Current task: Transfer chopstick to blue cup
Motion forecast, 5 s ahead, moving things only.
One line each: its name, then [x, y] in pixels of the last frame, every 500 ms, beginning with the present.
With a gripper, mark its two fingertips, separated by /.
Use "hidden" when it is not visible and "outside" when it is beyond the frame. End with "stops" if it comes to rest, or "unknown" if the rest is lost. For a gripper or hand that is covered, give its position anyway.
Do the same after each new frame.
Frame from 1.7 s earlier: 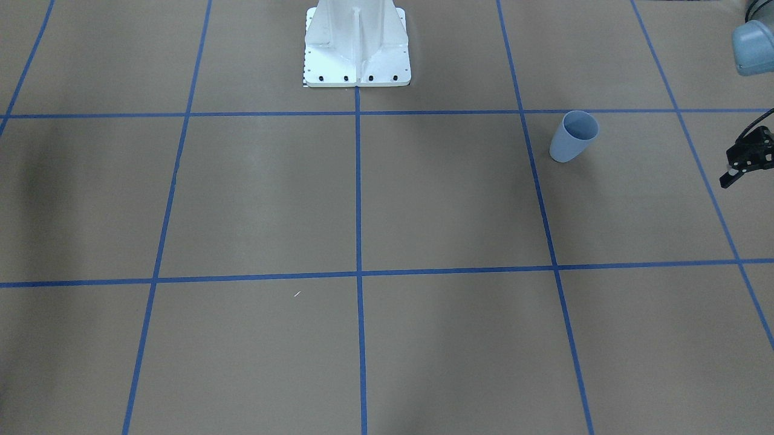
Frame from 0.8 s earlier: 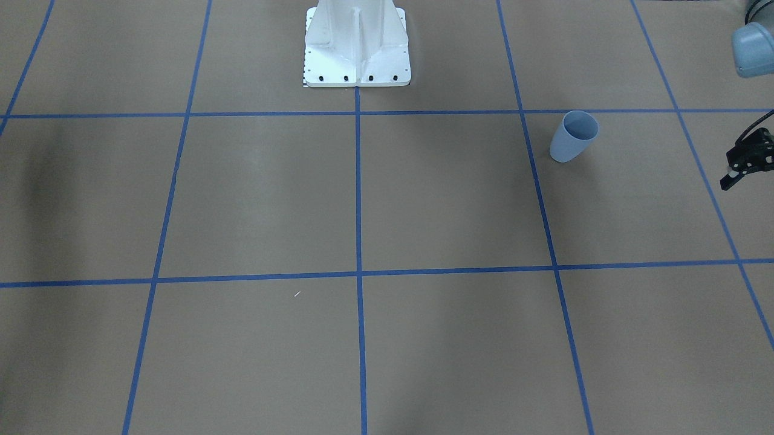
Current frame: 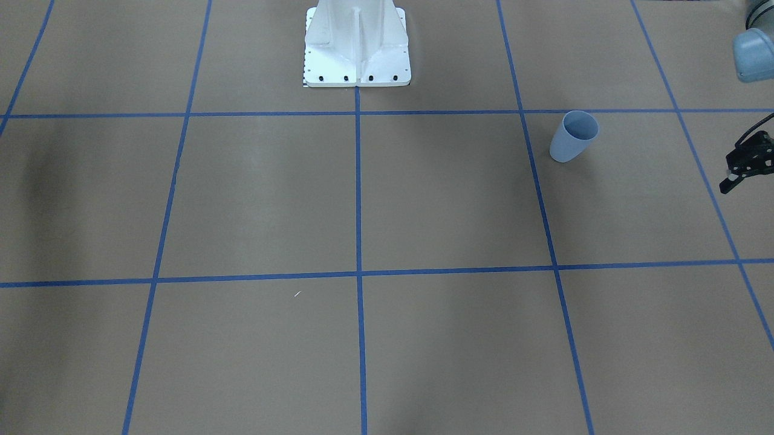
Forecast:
blue cup: [573, 135] [573, 135] [573, 135] [573, 135] [573, 135] [572, 135] [569, 135] [565, 135] [520, 130] [456, 165] [387, 209]
robot's left gripper: outside/[723, 191] outside/[722, 186] [709, 178]/[664, 167] [651, 134]/[611, 130] [630, 126]/[590, 124] [625, 130]/[587, 128] [617, 134]/[581, 131] [586, 135]/[580, 134] [541, 128]/[540, 128] [472, 161]/[470, 161] [408, 203]/[406, 203]

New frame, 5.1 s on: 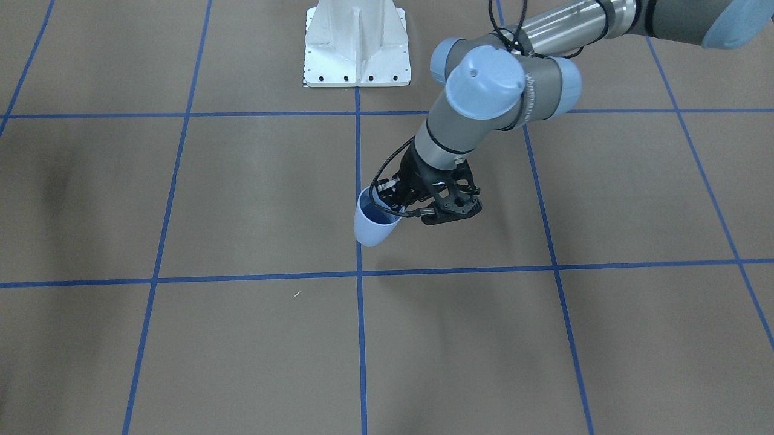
blue cup: [376, 216] [353, 232] [348, 241] [356, 245] stops
robot's left gripper: [399, 208]/[397, 208] [366, 221]/[363, 222] [372, 235]/[370, 235] [378, 236]/[376, 237] [382, 228]/[359, 232] [436, 207]/[389, 211] [504, 187]/[456, 187] stops

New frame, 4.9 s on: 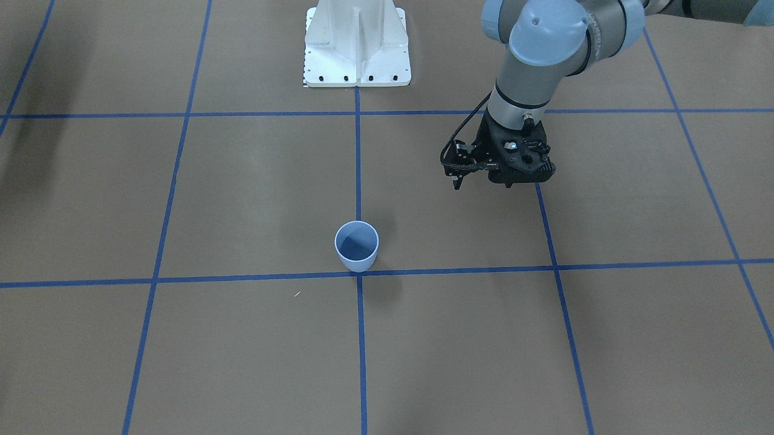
robot's left gripper: [505, 184]/[458, 185] [504, 184]/[458, 186] [503, 185]/[457, 187] [503, 185]/[457, 187] [501, 184]/[455, 187] [501, 186]/[455, 189] [501, 187]/[456, 190] [500, 189]/[455, 192] [500, 189]/[455, 192] [500, 190]/[454, 192] [516, 202]/[470, 203]
robot's right gripper: outside outside outside outside outside outside outside outside outside outside [145, 125]/[140, 123]

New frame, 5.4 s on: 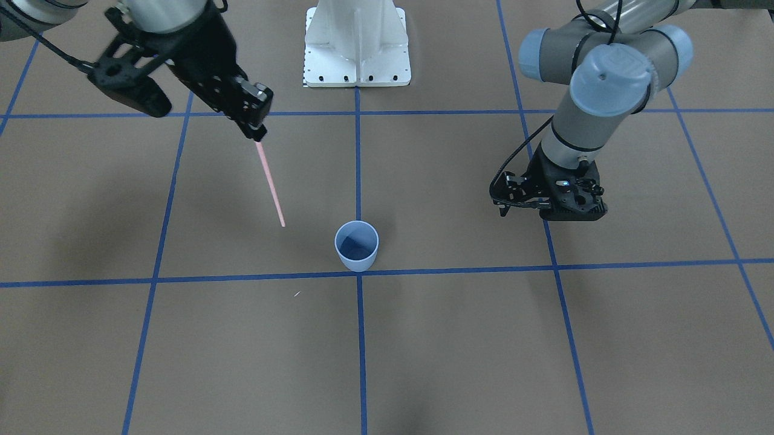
pink chopstick: [270, 180] [298, 193] [327, 206] [344, 213] [348, 215] stops
robot's left gripper: [550, 213]/[503, 212] [566, 221]/[521, 218] [567, 222]/[522, 220] [566, 222]/[521, 220] [566, 224]/[521, 222] [569, 226]/[524, 223] [580, 217]/[534, 214] [628, 207]/[581, 202] [669, 211]/[618, 202] [725, 212]/[668, 199] [725, 213]/[668, 200]
robot's right gripper: [262, 135]/[257, 132] [333, 147]/[328, 145] [336, 166]/[331, 164] [341, 194]/[334, 190] [349, 200]/[314, 184] [228, 206]/[184, 191] [58, 209]/[7, 204] outside outside outside outside

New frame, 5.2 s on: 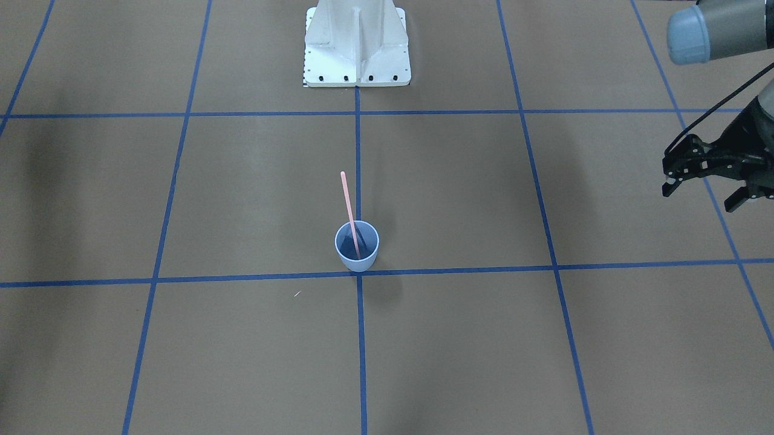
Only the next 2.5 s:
robot's left gripper: [725, 208]/[667, 194] [731, 191]/[672, 176] [749, 198]/[689, 183] [752, 201]/[692, 187] stops

